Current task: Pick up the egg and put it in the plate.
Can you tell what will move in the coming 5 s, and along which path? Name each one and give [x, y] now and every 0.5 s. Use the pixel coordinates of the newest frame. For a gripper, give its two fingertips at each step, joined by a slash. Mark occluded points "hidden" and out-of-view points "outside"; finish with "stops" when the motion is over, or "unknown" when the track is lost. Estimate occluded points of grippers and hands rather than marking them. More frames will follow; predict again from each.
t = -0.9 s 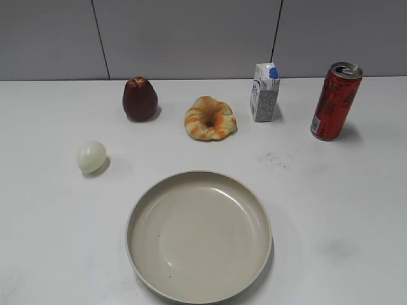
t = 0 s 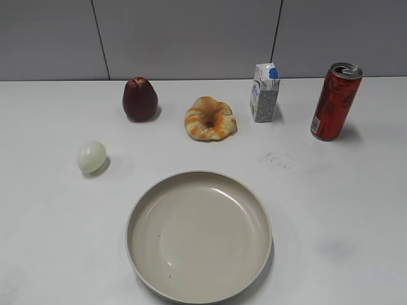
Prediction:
pale white egg: [92, 157] [92, 157] [92, 157] [91, 157] [91, 158] [91, 155] [120, 149] [186, 198] [220, 227] stops
robot's left gripper: outside outside [56, 136]/[88, 145] [79, 142]/[107, 152] [87, 156]/[113, 166] [90, 166]/[110, 173] [116, 150]/[136, 159] [223, 188]/[243, 209] [216, 224]/[238, 252] [186, 201]/[212, 229] [34, 146]/[66, 153]

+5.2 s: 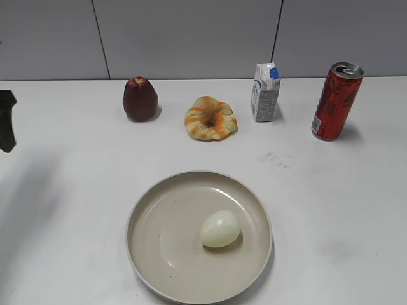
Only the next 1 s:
robot's left gripper: outside/[15, 151] outside outside

